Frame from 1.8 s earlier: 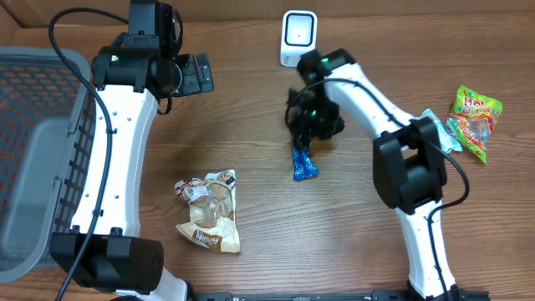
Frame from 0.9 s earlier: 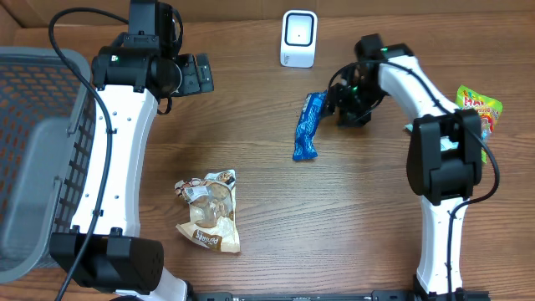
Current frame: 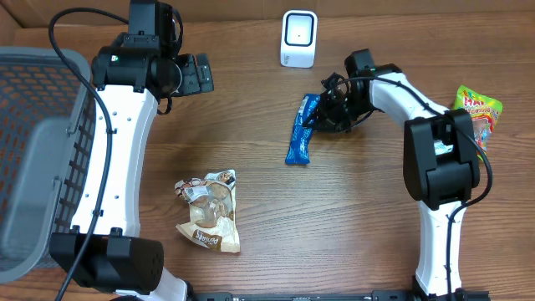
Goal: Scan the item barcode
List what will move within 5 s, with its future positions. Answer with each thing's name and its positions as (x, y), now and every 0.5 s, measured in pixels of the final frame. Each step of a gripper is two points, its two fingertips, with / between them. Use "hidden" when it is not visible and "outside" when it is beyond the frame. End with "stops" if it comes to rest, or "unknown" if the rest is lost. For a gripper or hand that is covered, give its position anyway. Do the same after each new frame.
blue snack wrapper: (303, 129) (301, 84) (295, 79) (308, 52) (321, 25) (325, 18) (331, 22) (330, 26) (324, 30) (329, 55) (416, 90)
robot's right gripper: (304, 126)/(306, 127) (302, 89)/(302, 89) (294, 86)/(295, 85) (298, 65)/(300, 64) (322, 16)/(322, 15) (329, 20)/(329, 20) (330, 25)/(330, 24) (327, 22)/(327, 21) (325, 19)/(325, 18) (301, 68)/(301, 67) (398, 69)/(399, 69)

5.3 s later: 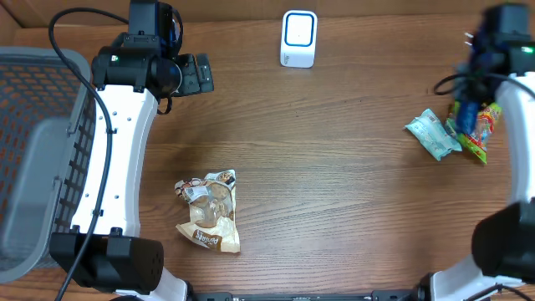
blue snack wrapper: (468, 110) (469, 132) stops
beige snack pouch: (210, 212) (210, 212) (210, 212) (210, 215) (210, 219) (217, 212) (269, 166) (286, 149) (276, 146) (262, 146) (257, 146)
robot's right gripper: (474, 93)/(475, 93) (438, 90)/(469, 108) (342, 89)/(363, 97) (229, 166)/(257, 161) (183, 215)/(205, 192) (205, 213)/(222, 191) (258, 148)/(284, 133) (280, 112)/(306, 110) (291, 144)/(317, 160) (266, 148)/(289, 165) (263, 146)/(285, 162)

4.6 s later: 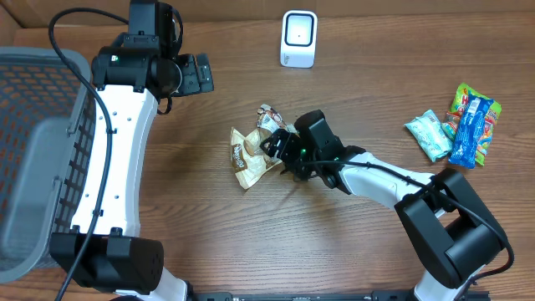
beige snack pouch: (261, 146) (256, 146) (252, 146) (245, 139) (262, 140) (276, 144) (289, 149) (286, 149) (283, 149) stops
robot's right gripper: (262, 146)/(284, 162) (262, 146)/(285, 161) (251, 151)/(270, 163) (250, 146)/(257, 150) (282, 146)/(282, 146) (289, 141)/(321, 143) (292, 146)/(302, 146) (279, 144)/(285, 144) (270, 149)/(270, 149) (267, 146)/(268, 146) (259, 132)/(269, 132)

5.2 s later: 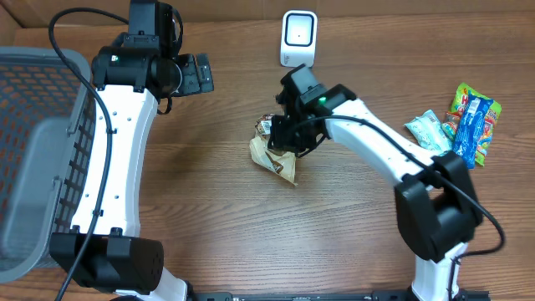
beige snack pouch: (278, 149) (275, 147) (272, 145) (270, 144) (264, 136) (268, 129) (285, 108) (308, 100) (325, 91) (331, 84) (343, 50)
robot's right gripper: (269, 148)/(276, 148) (273, 157)/(278, 158) (265, 127)/(293, 131) (274, 136)/(301, 144) (273, 141)/(279, 143) (281, 129)/(283, 129) (297, 103)/(299, 103) (326, 101)/(329, 101) (345, 89)/(348, 90) (337, 88)/(339, 88) (333, 27)/(333, 27)

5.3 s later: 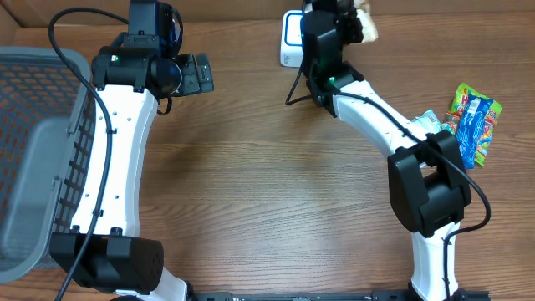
beige snack pouch: (351, 20) (376, 43) (394, 55) (396, 53) (396, 53) (390, 52) (352, 40) (309, 22) (301, 23) (295, 16) (284, 19)
robot's right gripper: (351, 2)/(351, 2) (364, 8)/(364, 8) (362, 54)/(399, 42) (376, 60)/(414, 49) (370, 70)/(395, 60) (375, 74)/(375, 73) (341, 38)/(341, 38) (298, 12)/(298, 12) (299, 24)/(299, 24) (298, 8)/(298, 8) (280, 10)/(280, 10)

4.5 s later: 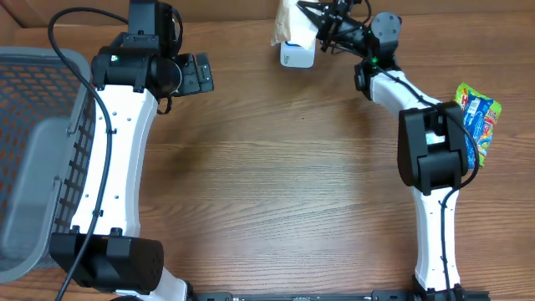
beige snack pouch: (295, 16) (284, 19) (285, 16) (317, 18) (381, 31) (445, 43) (472, 114) (486, 147) (490, 151) (497, 150) (497, 150)
robot's right gripper: (298, 8)/(298, 8) (280, 10)/(280, 10) (283, 13)/(283, 13) outside (354, 5)/(354, 5) (435, 33)/(435, 33) (472, 110)/(473, 110) (453, 101)/(477, 117) (450, 78)/(499, 97) (455, 140)/(509, 154) (462, 131)/(517, 145)

